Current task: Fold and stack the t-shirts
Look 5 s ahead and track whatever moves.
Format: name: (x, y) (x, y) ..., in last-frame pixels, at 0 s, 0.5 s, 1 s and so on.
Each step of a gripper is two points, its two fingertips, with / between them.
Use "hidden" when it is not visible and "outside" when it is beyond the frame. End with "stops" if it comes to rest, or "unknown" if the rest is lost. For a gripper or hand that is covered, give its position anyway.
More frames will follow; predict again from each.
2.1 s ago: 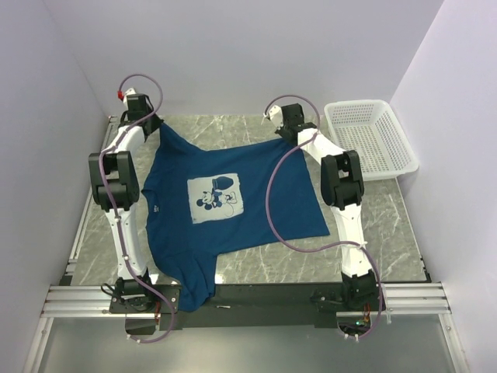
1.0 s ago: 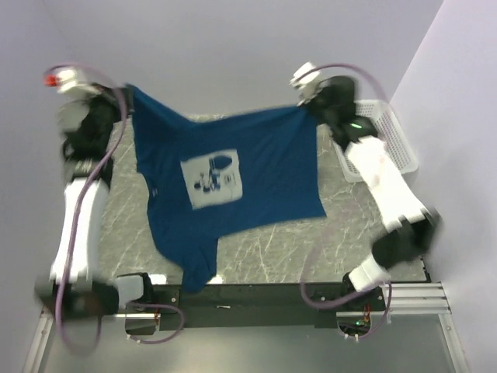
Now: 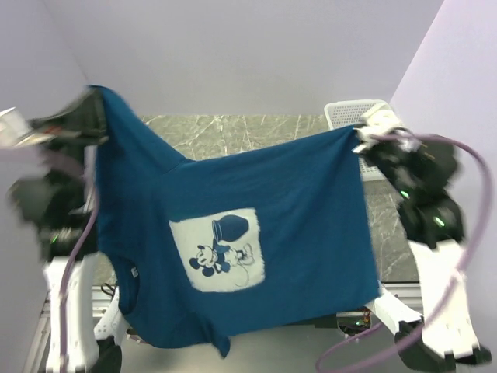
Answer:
blue printed t-shirt: (229, 232) (231, 218) (229, 202) (229, 202) (230, 204) (230, 205) (231, 206) (231, 207) stops
robot's left gripper: (95, 87)/(95, 87) (169, 132)/(169, 132) (165, 115)/(165, 115) (166, 117)/(166, 117) (168, 120)/(168, 120) (164, 126)/(164, 126) (164, 137)/(164, 137) (164, 145)/(164, 145) (164, 153)/(164, 153) (165, 161)/(165, 161) (165, 164)/(165, 164)
robot's right gripper: (351, 123)/(351, 123) (299, 142)/(299, 142) (296, 129)/(296, 129) (296, 131)/(296, 131) (296, 129)/(296, 129) (297, 139)/(297, 139) (303, 138)/(303, 138) (304, 139)/(304, 139) (305, 140)/(305, 140) (305, 142)/(305, 142) (307, 152)/(307, 152)

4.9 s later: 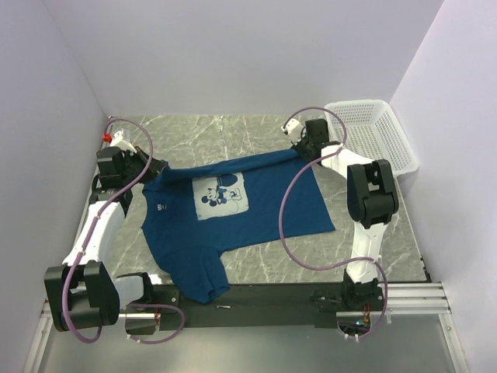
robot's left gripper: (165, 164)/(165, 164) (165, 167)/(165, 167) (168, 178)/(168, 178) (162, 200)/(176, 189) (173, 196)/(187, 188) (183, 191)/(186, 189) (194, 188)/(194, 188) (211, 219)/(225, 213) (162, 190)/(182, 175) (149, 216)/(165, 199) (150, 220)/(165, 202)
robot's right gripper: (307, 152)/(307, 152) (306, 163)/(316, 152) (303, 162)/(315, 149) (302, 168)/(315, 155) (294, 190)/(307, 175) (294, 192)/(306, 178) (295, 191)/(308, 177) (298, 190)/(310, 176) (274, 272)/(263, 246) (232, 301)/(220, 286) (226, 288)/(224, 285)

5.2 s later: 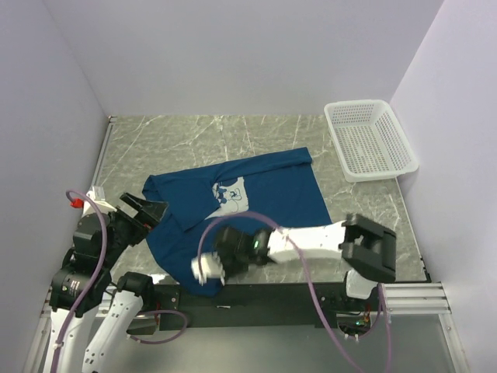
blue printed t-shirt: (231, 211) (234, 207) (237, 203) (237, 203) (237, 203) (237, 202) (237, 201) (236, 201) (235, 200) stops
robot's left gripper: (150, 220)/(165, 202) (175, 219)/(189, 205) (225, 222)/(236, 222) (225, 220)/(232, 223) (225, 223)/(229, 225) (231, 218)/(231, 218) (234, 225)/(234, 225) (227, 228)/(227, 228) (204, 205)/(204, 205) (193, 200)/(193, 200) (181, 201)/(181, 201)
robot's right gripper: (227, 269)/(227, 269) (247, 212)/(256, 194) (276, 200)/(283, 184) (290, 196)/(298, 180) (292, 195)/(300, 180) (309, 218)/(314, 197) (333, 235)/(333, 220) (330, 231)/(330, 229) (327, 212)/(327, 212) (326, 210)/(326, 210) (327, 205)/(327, 205)

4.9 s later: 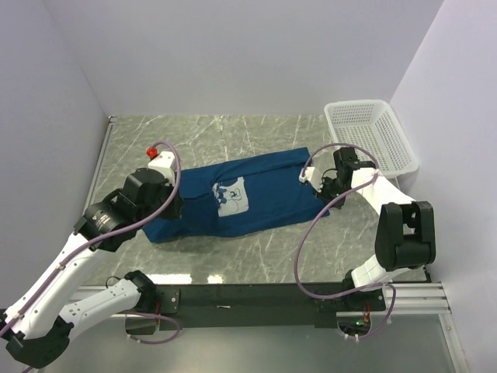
robot's left gripper: (184, 201)/(184, 201) (179, 199)/(179, 199) (178, 188)/(178, 188) (178, 177)/(178, 177) (177, 176)/(177, 176) (175, 175)/(175, 175) (174, 174)/(174, 174) (173, 174)/(173, 174) (175, 173)/(175, 173) (179, 169)/(179, 169) (183, 163)/(183, 163)
robot's right gripper: (327, 206)/(327, 206) (328, 206)/(328, 206) (327, 200)/(327, 200) (326, 194)/(326, 194) (325, 192)/(325, 192) (324, 191)/(324, 191) (322, 187)/(322, 187) (321, 185)/(321, 185) (315, 187)/(321, 177) (311, 187)/(317, 176) (310, 193)/(316, 182)

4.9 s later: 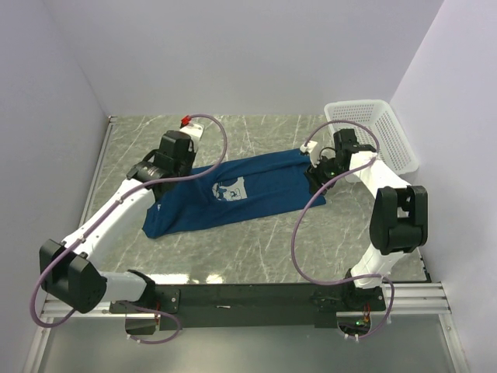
robot's left gripper: (183, 163)/(183, 163) (188, 160)/(188, 160) (195, 159)/(195, 159) (198, 162)/(198, 162) (187, 160)/(187, 160) (182, 173)/(182, 173) (170, 183)/(170, 183) (164, 202)/(164, 202) (161, 211)/(161, 211) (142, 194)/(155, 190) (139, 192)/(157, 186)
robot's right gripper: (310, 193)/(316, 182) (309, 194)/(316, 183) (308, 195)/(315, 184) (308, 196)/(315, 185) (307, 196)/(314, 184) (307, 196)/(313, 184) (304, 198)/(310, 186) (273, 209)/(274, 193) (244, 206)/(244, 193) (223, 198)/(229, 186) (192, 188)/(197, 183)

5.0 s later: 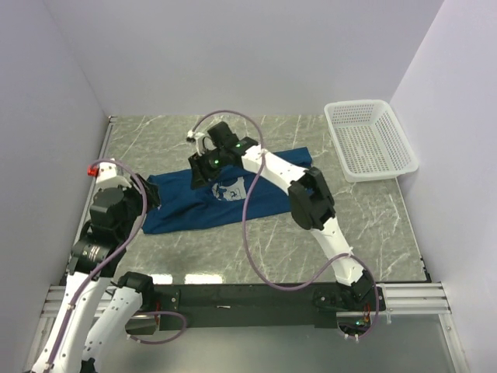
robot's left gripper: (139, 192)/(156, 185) (138, 193)/(156, 187) (138, 193)/(156, 187) (138, 193)/(156, 187) (139, 193)/(157, 187) (139, 193)/(157, 187) (141, 193)/(159, 187) (148, 192)/(165, 186) (162, 192)/(176, 183) (167, 187)/(176, 178) (175, 183)/(182, 176)
robot's right gripper: (192, 188)/(198, 181) (194, 190)/(199, 186) (193, 189)/(198, 187) (195, 191)/(197, 190) (196, 185)/(196, 185) (202, 175)/(202, 175) (216, 182)/(216, 182) (217, 180)/(217, 180) (223, 184)/(223, 184) stops

